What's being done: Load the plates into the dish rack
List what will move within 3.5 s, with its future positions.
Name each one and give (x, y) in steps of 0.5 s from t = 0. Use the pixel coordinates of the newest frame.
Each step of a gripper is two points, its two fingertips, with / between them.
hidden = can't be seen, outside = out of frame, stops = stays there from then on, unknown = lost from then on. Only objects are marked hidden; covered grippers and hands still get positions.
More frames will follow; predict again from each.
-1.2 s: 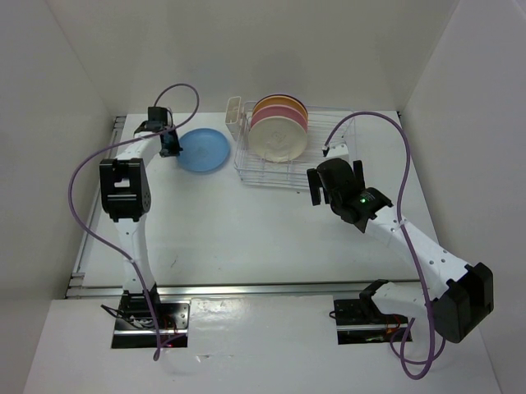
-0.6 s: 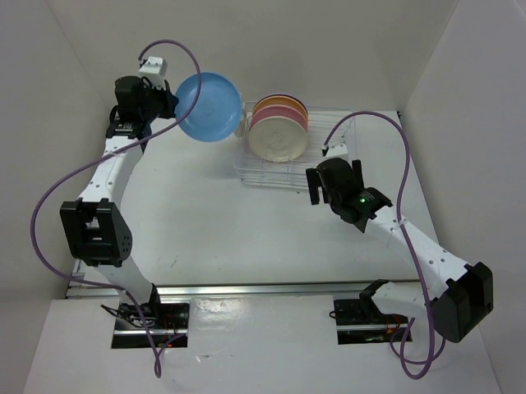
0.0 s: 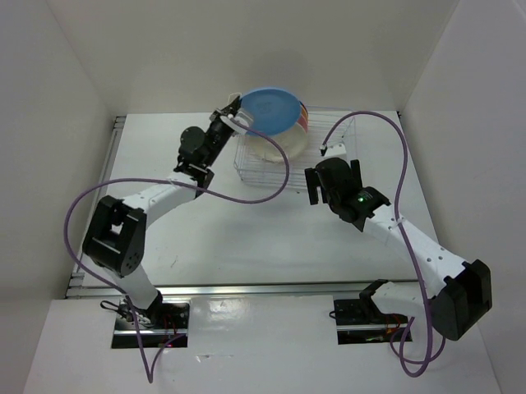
blue plate: (270, 111) (282, 97) (283, 130) (279, 135) (279, 146) stops
robot's left gripper: (240, 95)/(240, 95) (256, 83)/(256, 83) (263, 116)/(263, 116) (262, 118)/(262, 118) (258, 118)/(268, 135) (246, 96)/(267, 118) (209, 171)/(236, 177) (202, 156)/(231, 157)
robot's right gripper: (318, 190)/(348, 184) (319, 196)/(349, 192) (320, 199)/(350, 195) (322, 204)/(351, 201) (323, 203)/(352, 200) (318, 196)/(348, 193) (330, 128)/(364, 131) (346, 144)/(379, 150)

